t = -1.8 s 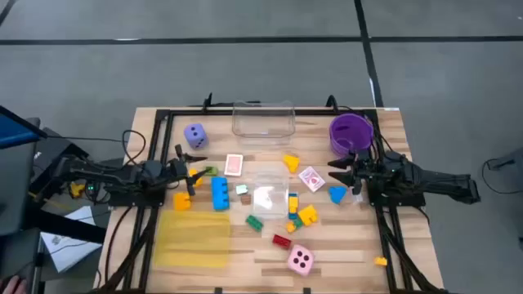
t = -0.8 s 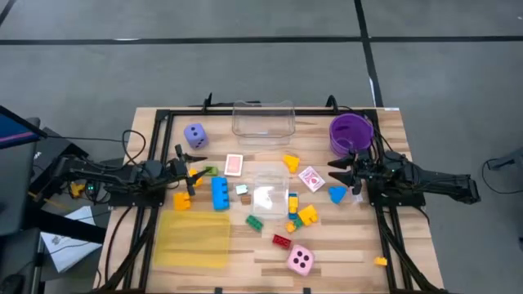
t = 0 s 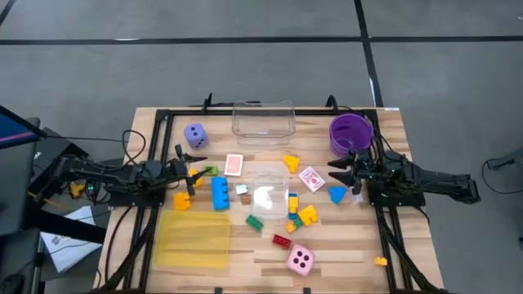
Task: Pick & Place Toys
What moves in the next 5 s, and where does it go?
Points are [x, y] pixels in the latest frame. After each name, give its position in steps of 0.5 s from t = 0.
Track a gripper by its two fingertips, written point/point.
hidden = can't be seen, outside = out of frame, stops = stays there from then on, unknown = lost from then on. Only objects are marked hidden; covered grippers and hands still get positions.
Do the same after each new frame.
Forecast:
robot's left gripper: [208, 158]/[211, 168] [208, 158]/[211, 168] [203, 148]/[206, 157] [196, 146]/[198, 157] [184, 138]/[190, 157] [174, 129]/[183, 149] [172, 124]/[183, 143] [177, 125]/[188, 143] stops
robot's right gripper: [328, 173]/[327, 164] [328, 172]/[327, 163] [337, 157]/[336, 147] [343, 163]/[338, 153] [341, 140]/[343, 132] [345, 144]/[355, 138] [353, 170]/[365, 168] [347, 186]/[360, 184] [349, 194]/[362, 191] stops

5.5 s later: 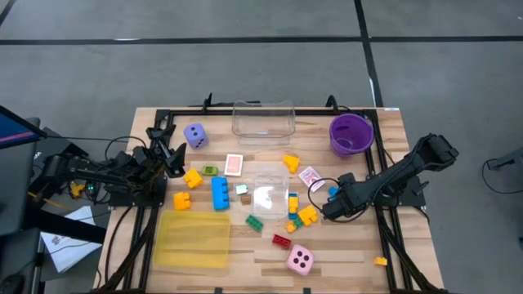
pale pink card box: hidden hidden hidden [336, 190] [309, 173] [283, 173] [271, 176] [271, 177] [271, 179] stops
robot's right gripper: [352, 196]/[356, 195] [353, 197]/[356, 196] [351, 195]/[354, 194] [336, 189]/[339, 187] [313, 181]/[315, 178] [289, 179]/[290, 176] [281, 181]/[281, 177] stops

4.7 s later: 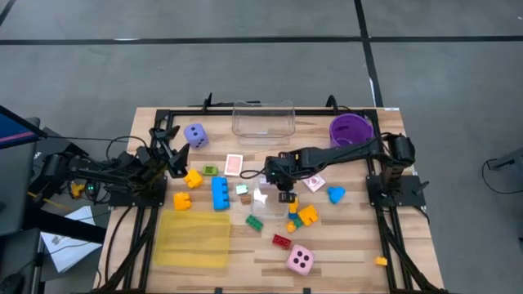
robot's right gripper: [278, 184]/[278, 181] [279, 185]/[279, 180] [276, 185]/[276, 178] [277, 176]/[279, 168] [288, 172]/[294, 162] [298, 183]/[314, 169] [302, 184]/[317, 169] [308, 186]/[324, 174] [306, 187]/[322, 175] stops

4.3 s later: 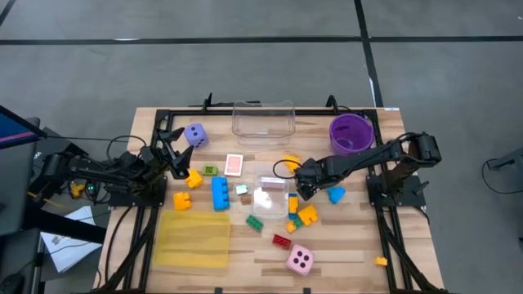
pink patterned card box: hidden hidden hidden hidden [298, 171] [293, 161] [282, 145] [266, 139] [250, 139] stops
robot's left gripper: [186, 129]/[195, 146] [186, 129]/[195, 146] [186, 129]/[195, 146] [186, 129]/[195, 146] [192, 132]/[201, 149] [218, 139]/[224, 159] [237, 135]/[245, 152] [244, 135]/[251, 151] [240, 131]/[250, 145] [242, 134]/[248, 143] [245, 137]/[247, 142]
robot's right gripper: [307, 188]/[322, 176] [307, 189]/[322, 178] [310, 188]/[321, 180] [308, 191]/[320, 182] [299, 186]/[309, 178] [287, 178]/[293, 167] [281, 154]/[291, 141] [255, 148]/[267, 134] [247, 148]/[259, 134] stops

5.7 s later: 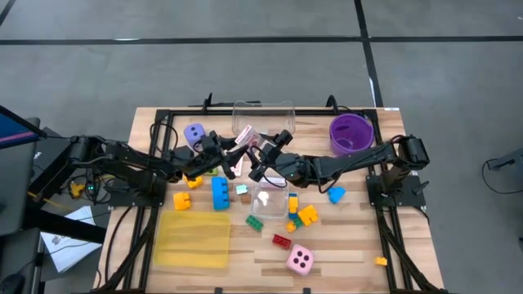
pink patterned card box: [250, 139] [248, 138] [249, 139] [253, 145] [265, 162] [275, 170] [276, 179] hidden [274, 189] stops
robot's left gripper: [244, 136]/[248, 144] [245, 138]/[247, 141] [245, 138]/[247, 141] [251, 147]/[252, 150] [260, 164]/[260, 168] [270, 168]/[270, 172] [270, 190]/[270, 194] stops
robot's right gripper: [246, 151]/[258, 136] [245, 152]/[257, 137] [246, 153]/[260, 133] [273, 158]/[287, 138] [308, 168]/[323, 150] [327, 166]/[339, 148] [335, 166]/[346, 149] stops

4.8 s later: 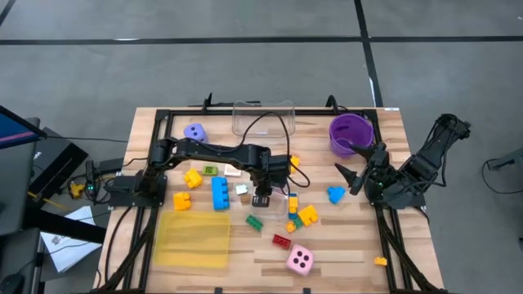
robot's left gripper: [268, 191]/[268, 194] [269, 189]/[268, 194] [270, 187]/[269, 192] [271, 184]/[269, 194] [272, 178]/[271, 188] [258, 167]/[259, 177] [247, 140]/[256, 158] [229, 129]/[244, 140] [226, 146]/[242, 156] [227, 161]/[243, 169] [228, 165]/[243, 175]

